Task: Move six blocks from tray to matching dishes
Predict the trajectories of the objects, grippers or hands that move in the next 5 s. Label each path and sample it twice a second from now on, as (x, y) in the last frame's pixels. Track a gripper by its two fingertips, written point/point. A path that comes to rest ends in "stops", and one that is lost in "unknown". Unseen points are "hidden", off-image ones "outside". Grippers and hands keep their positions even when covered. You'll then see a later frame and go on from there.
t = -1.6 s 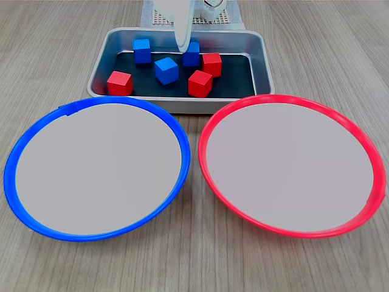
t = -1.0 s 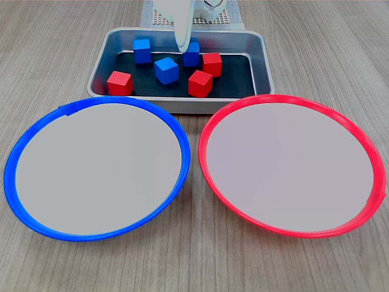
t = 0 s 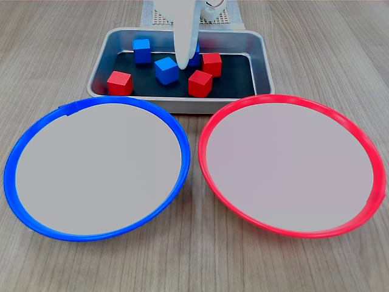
red block: (200, 84) (212, 64) (225, 44) (278, 197) (274, 185) stops
red block: (212, 65) (213, 65) (213, 66) (213, 65) (213, 65) (213, 65) (210, 62) (275, 81) (296, 170) (303, 180) (303, 180)
white robot gripper: (191, 58)/(182, 68) (207, 51)/(200, 62) (224, 44)/(218, 56) (293, 109)/(325, 140) (202, 34)/(202, 41) (201, 43)/(212, 63) (205, 54)/(213, 71) (267, 72)/(279, 91) (226, 61)/(235, 73) (184, 31)/(191, 37) (179, 33)/(198, 40)

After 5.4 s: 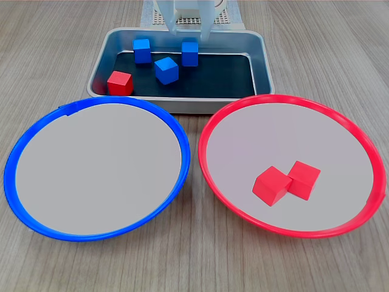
blue block: (190, 54) (190, 49) (177, 51) (107, 141) (89, 172) (89, 172) (89, 172) (88, 172) (84, 173) stops
blue block: (167, 71) (167, 71) (167, 71) (167, 71) (167, 71) (167, 71) (162, 67) (147, 84) (117, 191) stops
white robot gripper: (174, 34)/(204, 41) (177, 43)/(204, 48) (169, 46)/(186, 57) (115, 112)/(113, 132) (125, 59)/(123, 71) (158, 56)/(166, 72) (161, 58)/(170, 75) (144, 61)/(148, 80) (116, 81)/(111, 97) (128, 20)/(139, 26) (131, 30)/(162, 37)

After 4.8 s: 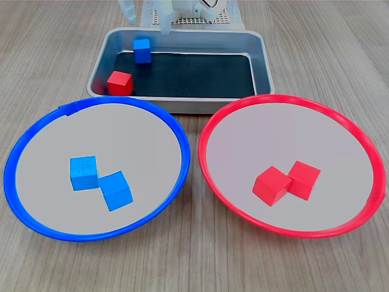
red block: (120, 84) (120, 84) (120, 84) (120, 84) (120, 84) (120, 84) (120, 84) (129, 78) (144, 68) (173, 74) (261, 144)
blue block: (115, 191) (115, 191) (115, 191) (115, 191) (115, 191) (108, 191) (103, 192) stops
blue block: (142, 51) (142, 51) (142, 51) (149, 47) (144, 76) (126, 147) (125, 171) stops
white robot gripper: (134, 26)/(165, 34) (126, 35)/(157, 42) (123, 46)/(154, 52) (134, 46)/(160, 56) (137, 71)/(143, 88) (119, 72)/(114, 86) (125, 50)/(120, 65) (136, 49)/(132, 67) (146, 51)/(142, 67) (167, 59)/(169, 72) (238, 88)/(259, 98)

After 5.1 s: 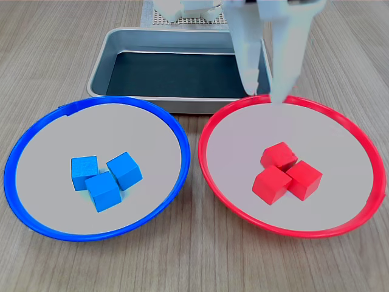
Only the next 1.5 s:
white robot gripper: (252, 94)/(277, 103) outside (178, 47)/(176, 41) (180, 52)/(178, 47)

